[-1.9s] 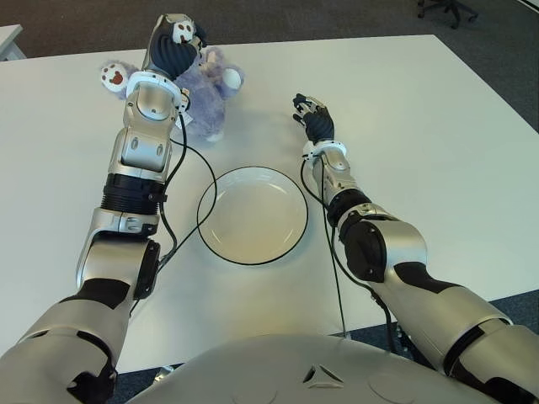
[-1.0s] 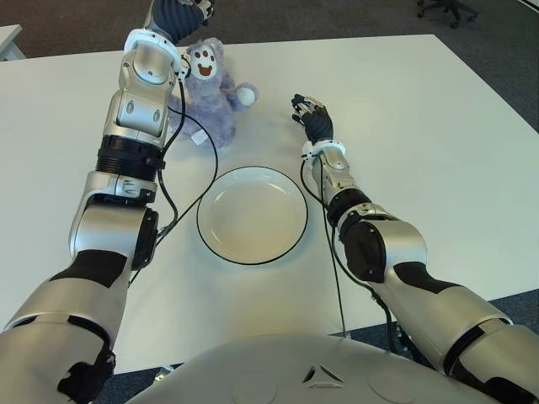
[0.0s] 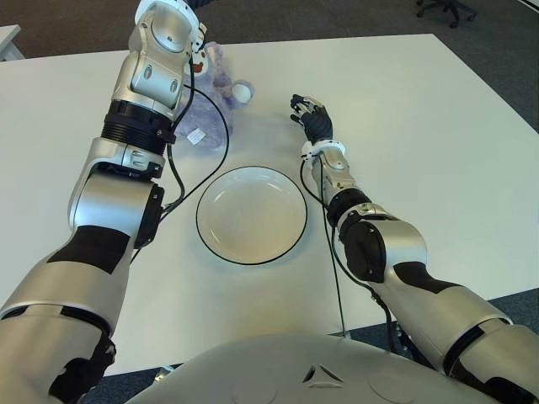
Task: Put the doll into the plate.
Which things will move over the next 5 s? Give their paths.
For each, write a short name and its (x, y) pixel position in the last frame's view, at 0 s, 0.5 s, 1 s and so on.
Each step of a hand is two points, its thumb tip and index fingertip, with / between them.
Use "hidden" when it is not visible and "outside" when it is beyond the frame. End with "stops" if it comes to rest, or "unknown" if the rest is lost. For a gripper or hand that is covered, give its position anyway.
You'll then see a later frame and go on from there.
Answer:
purple plush bunny doll: (196, 95) (187, 97) (184, 98) (184, 98) (184, 98) (184, 98) (184, 98) (184, 99) (185, 100) (187, 102) (191, 102)
left robot hand: outside outside outside outside outside outside (207, 15)/(189, 9) (210, 22)/(190, 17) (211, 28)/(183, 14) (199, 34)/(166, 3) (197, 42)/(164, 11)

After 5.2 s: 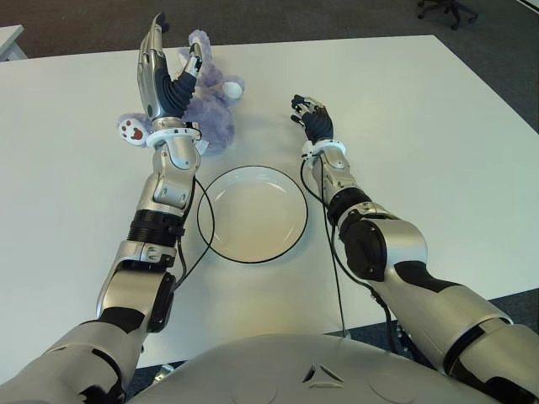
purple plush bunny doll: (193, 101) (197, 99) (201, 98) (208, 94) (214, 91) stops
left robot hand: (196, 45)/(163, 14) (199, 39)/(165, 8) (203, 44)/(169, 13) (217, 55)/(186, 27) (229, 64)/(201, 37) (234, 67)/(206, 39) (235, 70)/(207, 42) (236, 72)/(208, 45) (235, 80)/(211, 53) (234, 87)/(211, 58) (231, 89)/(207, 58)

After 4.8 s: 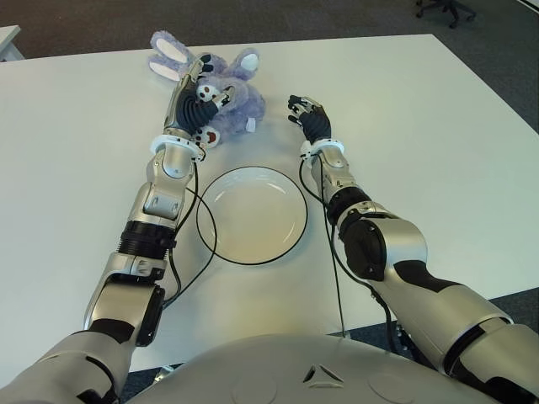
left robot hand: (232, 88)/(209, 56) (228, 91)/(204, 59) (225, 92)/(202, 60) (222, 90)/(202, 59) (222, 92)/(203, 62) (227, 92)/(207, 66) (231, 89)/(210, 65) (233, 88)/(216, 65) (230, 86)/(215, 67) (227, 84)/(214, 69) (234, 87)/(220, 71)

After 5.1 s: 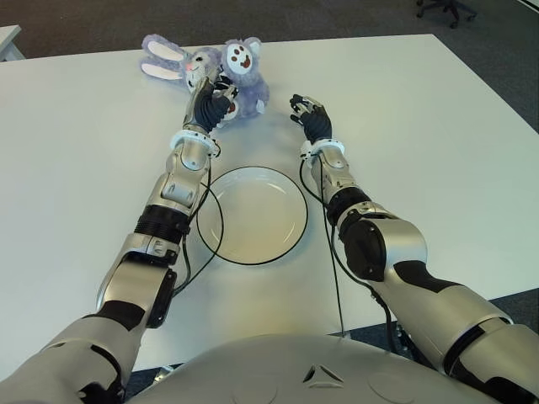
white plate with dark rim: (252, 215) (252, 215) (260, 220) (264, 221) stops
left robot hand: (236, 88)/(221, 72) (238, 103)/(227, 88) (242, 119)/(227, 104) (243, 123)/(227, 108) (243, 127)/(227, 112) (236, 128)/(225, 115) (224, 127)/(224, 120) (216, 127)/(223, 123) (214, 127)/(222, 123) (213, 126)/(222, 121) (212, 124)/(222, 118)

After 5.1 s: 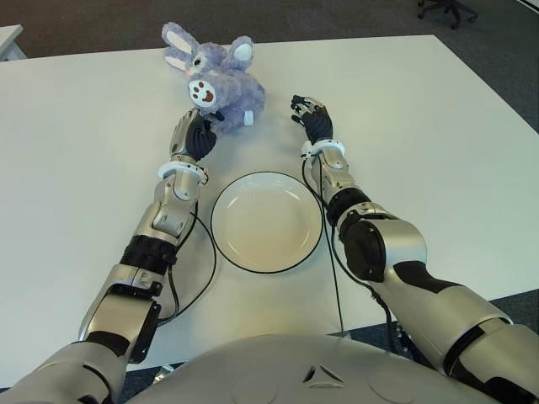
left robot hand: (212, 124)/(221, 117) (219, 127)/(220, 115) (226, 131)/(218, 113) (230, 134)/(215, 113) (227, 135)/(212, 117) (225, 137)/(209, 121) (220, 138)/(205, 123) (211, 136)/(200, 123) (203, 135)/(195, 124) stops

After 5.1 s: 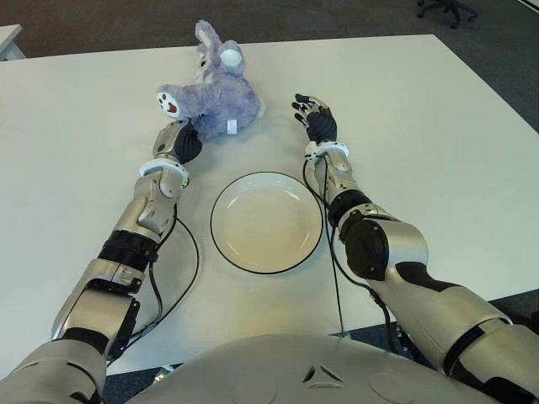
purple plush bunny doll: (215, 89) (227, 89) (237, 91) (248, 94) (255, 96) (259, 95) (261, 94) (259, 101) (257, 107) (255, 112) (255, 112)
left robot hand: (199, 134)/(192, 123) (208, 133)/(202, 119) (214, 129)/(214, 112) (220, 125)/(226, 105) (225, 122)/(232, 103) (227, 117)/(235, 98) (229, 102)/(237, 86) (231, 94)/(239, 80) (233, 87)/(241, 74) (235, 80)/(244, 68) (239, 77)/(248, 66)

